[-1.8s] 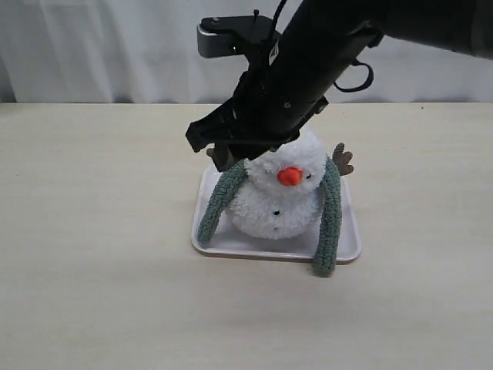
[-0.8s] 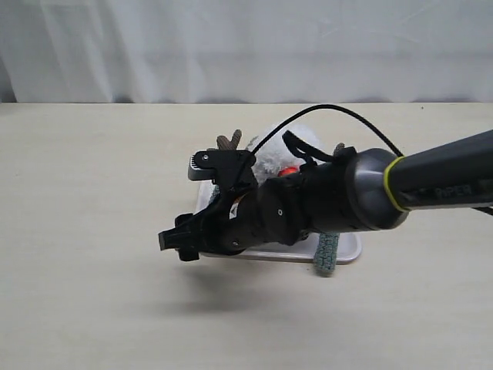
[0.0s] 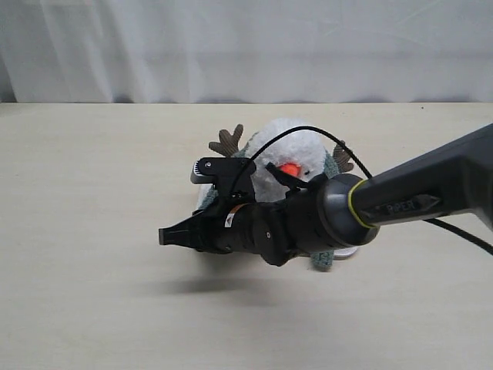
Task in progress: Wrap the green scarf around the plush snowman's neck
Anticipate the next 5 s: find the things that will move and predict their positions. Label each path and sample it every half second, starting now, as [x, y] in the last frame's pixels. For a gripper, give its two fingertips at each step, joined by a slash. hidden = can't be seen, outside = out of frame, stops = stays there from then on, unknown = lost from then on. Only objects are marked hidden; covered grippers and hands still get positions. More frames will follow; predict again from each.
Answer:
green scarf: [274, 204] [274, 204] [285, 208] [295, 212] [294, 210] [294, 210] [294, 210] [294, 210] [294, 210] [292, 210] [289, 210]
robot's right gripper: [190, 231]/[205, 230] [198, 242]/[201, 241] [237, 271]/[240, 269] [295, 278]/[298, 276] [293, 288]/[319, 269] [337, 257]/[377, 242] [324, 239]/[359, 234] [315, 239]/[349, 232] [324, 247]/[335, 244] [300, 234]/[303, 233] [281, 253]/[284, 252]

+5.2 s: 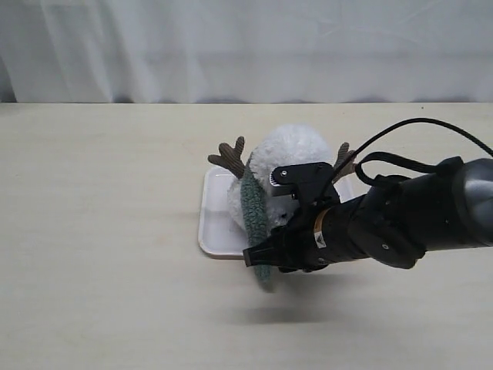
green scarf: [287, 210] [287, 209] [287, 207] [288, 204] [290, 203] [295, 203] [292, 203] stops
robot's right gripper: [271, 253]/[289, 249] [246, 271]/[295, 252] [244, 264]/[292, 250] [255, 268]/[279, 261] [294, 264]/[296, 263] [310, 263]/[313, 261] [288, 284]/[322, 269] [362, 269]/[378, 263] [475, 208]/[478, 207] outside outside

